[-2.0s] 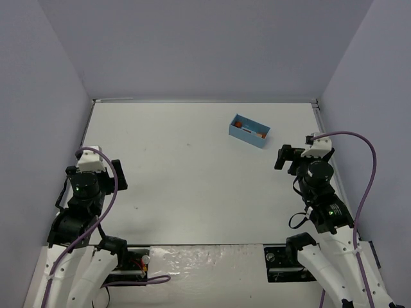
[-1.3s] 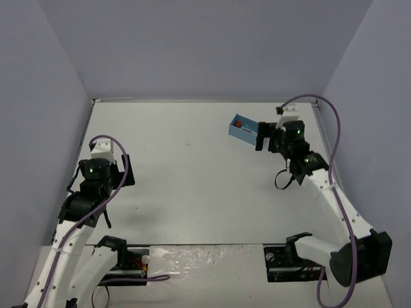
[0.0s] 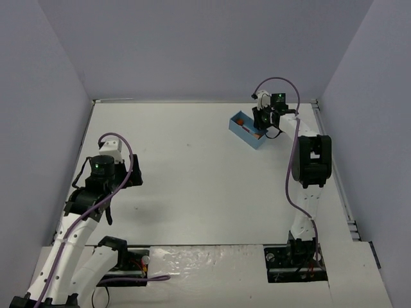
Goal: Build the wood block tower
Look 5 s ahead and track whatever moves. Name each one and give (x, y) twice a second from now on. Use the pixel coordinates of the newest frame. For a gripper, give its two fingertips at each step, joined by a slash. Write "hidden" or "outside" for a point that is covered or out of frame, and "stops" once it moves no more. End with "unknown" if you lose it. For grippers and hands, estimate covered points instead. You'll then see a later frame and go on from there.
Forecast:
blue open box: (248, 130) (238, 140) (244, 147) (249, 153) (249, 159) (247, 166) (248, 167) (248, 167) (247, 166) (246, 167) (244, 171)
red-brown wooden cube: (240, 122) (229, 136) hidden hidden hidden hidden hidden hidden hidden hidden hidden
pale wooden cube: (256, 136) (244, 150) hidden hidden hidden hidden hidden hidden hidden hidden hidden
robot's right gripper: (253, 125)/(254, 124) (242, 132)/(242, 132) (254, 148)/(254, 148) (254, 157)/(255, 156) (243, 170)/(249, 164) (233, 156)/(254, 145) (231, 164)/(250, 155) (234, 161)/(253, 153) (235, 162)/(249, 155) (234, 163)/(245, 156) (232, 168)/(243, 158)

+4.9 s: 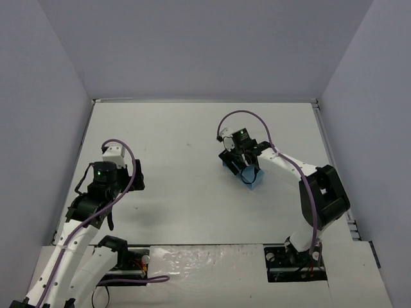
blue open box: (243, 171) (247, 171) (250, 170) (255, 168) (258, 166) (260, 163) (262, 155) (258, 147) (261, 146) (271, 145) (270, 148)
red-brown wooden cube: hidden hidden hidden hidden (167, 194) (155, 202) stops
red-brown wooden cube: hidden hidden hidden hidden (231, 162) (231, 159) (231, 156) (230, 153) (230, 150) stops
robot's left gripper: (118, 176)/(141, 175) (118, 176)/(142, 175) (119, 177)/(143, 176) (121, 177)/(144, 176) (148, 188)/(164, 183) (154, 195)/(160, 192) (144, 198)/(159, 190) (153, 199)/(166, 192) (161, 197)/(167, 195) (165, 194)/(168, 193) (155, 181)/(168, 177)
robot's right gripper: (232, 168)/(243, 158) (235, 168)/(246, 158) (238, 167)/(249, 157) (243, 165)/(254, 155) (249, 158)/(262, 150) (252, 156)/(265, 148) (255, 148)/(268, 140) (248, 141)/(261, 133) (250, 134)/(264, 126) (277, 130)/(289, 132) (267, 141)/(274, 145)

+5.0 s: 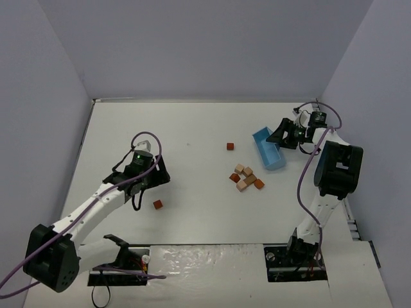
blue open box: (269, 148) (279, 148) (279, 147) (280, 142) (281, 127) stops
robot's left gripper: (155, 181)/(168, 177) (144, 195)/(161, 191) (149, 189)/(167, 187) (149, 190)/(167, 189) (150, 190)/(168, 188) (148, 189)/(166, 187) (136, 175)/(157, 176) (120, 175)/(145, 176) stops
robot's right gripper: (267, 141)/(274, 145) (277, 130)/(294, 133) (282, 138)/(296, 139) (286, 139)/(286, 139) (287, 122)/(288, 122) (278, 113)/(291, 113) (241, 157)/(251, 153) (235, 171)/(243, 167) (237, 169)/(241, 167) (266, 152)/(272, 151) (264, 166)/(269, 166)

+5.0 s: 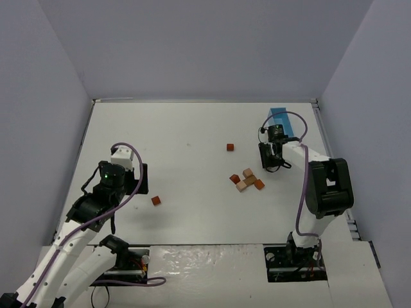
pale wooden cube: hidden hidden (266, 160) (266, 160) hidden hidden hidden (266, 160) (266, 159) (265, 156) (262, 150)
pale wooden cube: (247, 173) (247, 173) (247, 173) (247, 173) (247, 173) (247, 173) hidden (275, 168) (273, 166) (269, 162) (266, 155)
robot's right gripper: (264, 167)/(269, 166) (264, 163)/(269, 163) (261, 159)/(271, 159) (248, 149)/(261, 146) (239, 171)/(250, 167) (243, 173)/(248, 171) (261, 163)/(266, 162) (270, 168)/(274, 167) (268, 167)/(273, 166) (266, 162)/(270, 161) (261, 154)/(265, 153)

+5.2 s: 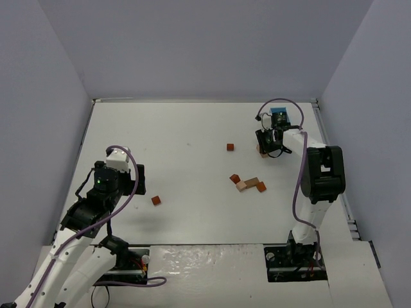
blue open box: (281, 126) (281, 126) (281, 126) (284, 126) hidden (297, 123) stops
robot's right gripper: (260, 152)/(264, 150) (257, 153)/(269, 149) (257, 134)/(271, 131) (264, 138)/(277, 136) (269, 129)/(283, 128) (262, 133)/(275, 136) (259, 143)/(270, 147) (261, 144)/(266, 145) stops

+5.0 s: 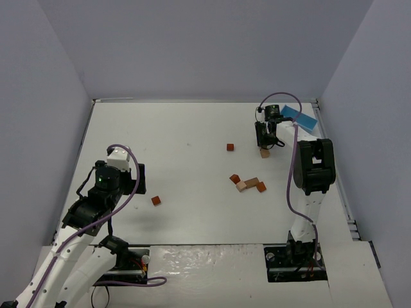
robot's right gripper: (258, 145)/(263, 145) (258, 145)/(263, 145) (258, 145)/(263, 145) (258, 146)/(263, 145) (259, 146)/(263, 145) (259, 147)/(264, 147) (258, 151)/(266, 149) (258, 137)/(272, 135) (233, 176)/(245, 171) (230, 187)/(242, 183) (234, 188)/(243, 185)

